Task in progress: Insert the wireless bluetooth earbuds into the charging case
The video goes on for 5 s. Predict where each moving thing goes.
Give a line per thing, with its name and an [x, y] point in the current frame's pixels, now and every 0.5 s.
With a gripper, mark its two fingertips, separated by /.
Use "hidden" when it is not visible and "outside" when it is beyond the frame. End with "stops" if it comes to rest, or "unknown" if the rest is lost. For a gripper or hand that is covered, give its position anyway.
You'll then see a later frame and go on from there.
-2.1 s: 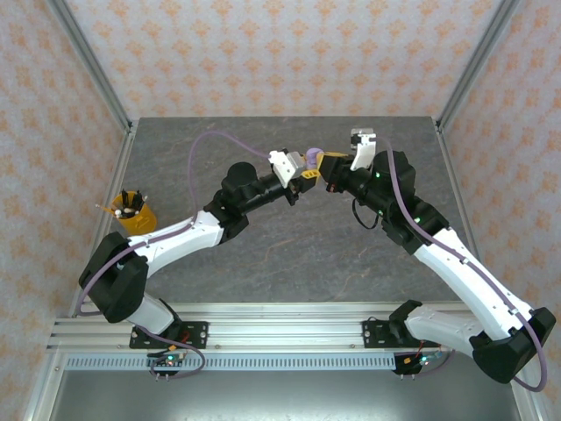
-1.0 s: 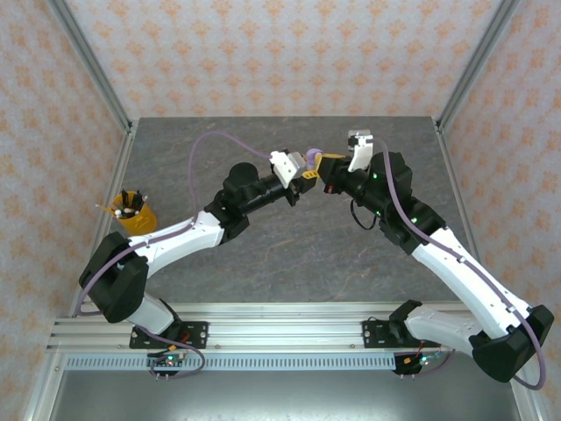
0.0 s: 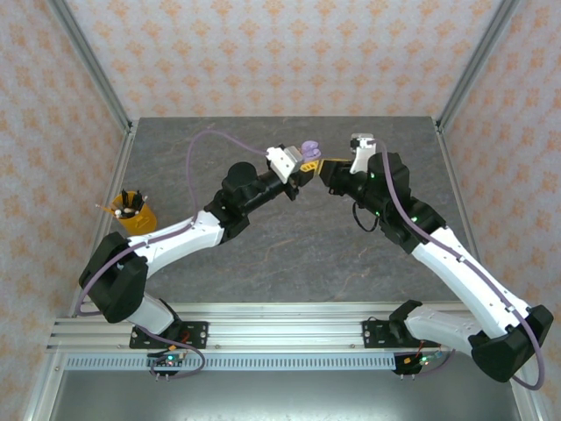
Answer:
purple charging case: [310, 151] [294, 157] [285, 162] [283, 164] [281, 163] [278, 162] [273, 167] [267, 166] [260, 166] stops
purple earbud: [316, 153] [299, 159] [290, 164] [288, 165] [286, 164] [283, 164] [278, 167] [272, 167] [266, 166] stops
purple earbud: hidden [366, 184] [366, 184] hidden hidden hidden hidden hidden [316, 245] stops
robot's left gripper: [312, 155]/[316, 160] [292, 160]/[297, 164] [285, 168]/[290, 173] [285, 168]/[290, 173] [283, 167]/[288, 172] [280, 167]/[285, 172] [275, 171]/[280, 175] [269, 171]/[274, 175] [263, 169]/[268, 173] stops
robot's right gripper: [323, 162]/[329, 162] [363, 149]/[378, 159] [359, 161]/[372, 167] [361, 182]/[370, 186] [365, 186]/[367, 187] [352, 202]/[354, 203] [334, 245]/[336, 246] [320, 250]/[330, 254] [294, 222]/[308, 227] [312, 231]/[326, 235] [311, 241]/[322, 244]

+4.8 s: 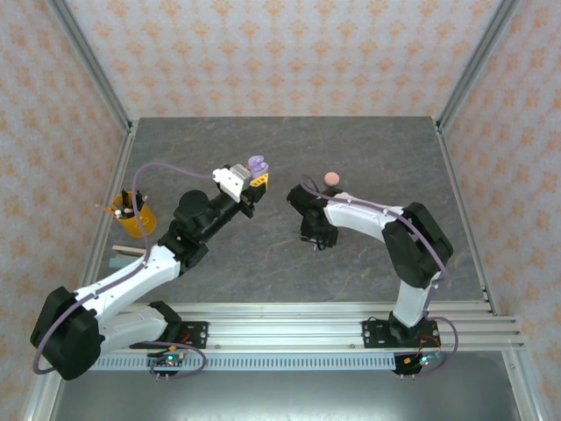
purple charging case: [258, 166] [258, 166] [259, 166] [259, 168] [262, 176] [280, 178] [297, 169] [304, 162] stops
purple earbud: [264, 166] [264, 166] [264, 167] [264, 168] [267, 177] [285, 180] hidden hidden hidden hidden hidden
robot's left gripper: [260, 169]/[266, 173] [260, 169]/[265, 173] [260, 169]/[266, 174] [260, 171]/[266, 175] [263, 180]/[268, 184] [280, 187]/[284, 192] [305, 169]/[309, 174] [308, 165]/[312, 171] stops
robot's right gripper: [312, 239]/[324, 242] [312, 242]/[321, 244] [313, 242]/[318, 243] [320, 243]/[324, 244] [326, 216]/[330, 217] [324, 159]/[329, 159] [311, 154]/[315, 153] [308, 155]/[311, 154] stops

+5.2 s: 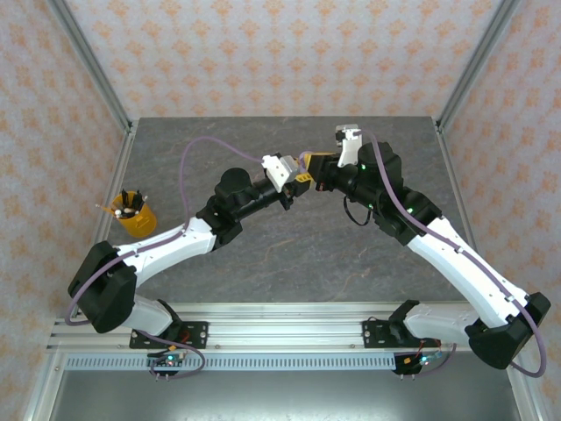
robot's right gripper: [309, 158]/[311, 157] [310, 162]/[312, 162] [311, 162]/[313, 162] [317, 156]/[319, 156] [312, 157]/[314, 157] [313, 156]/[314, 155] [311, 157]/[313, 157] [311, 157]/[313, 156] [310, 158]/[310, 158] [305, 161]/[318, 160] [324, 131]/[340, 132]

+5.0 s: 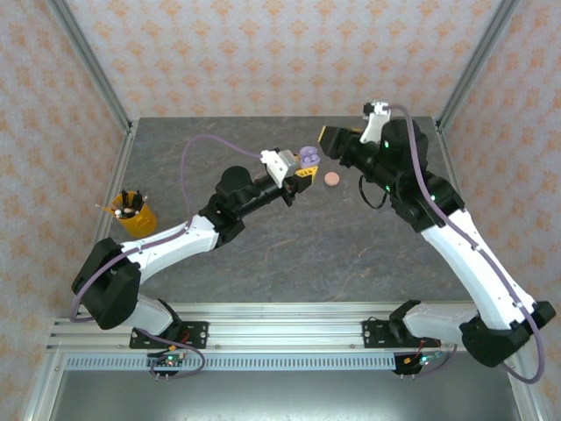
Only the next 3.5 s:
purple charging case: [309, 157] [312, 167] [309, 166] [307, 173] hidden [300, 198] stops
robot's left gripper: [312, 161]/[316, 167] [314, 167]/[317, 172] [310, 168]/[314, 173] [307, 181]/[311, 181] [298, 202]/[306, 201] [256, 190]/[283, 188] [176, 199]/[208, 201] [171, 201]/[201, 200]
robot's right gripper: [324, 130]/[340, 132] [306, 143]/[313, 143] [336, 164]/[349, 167] [355, 192]/[366, 199] [362, 193]/[378, 204] [373, 182]/[402, 200] [402, 201]/[432, 215] [388, 199]/[417, 210]

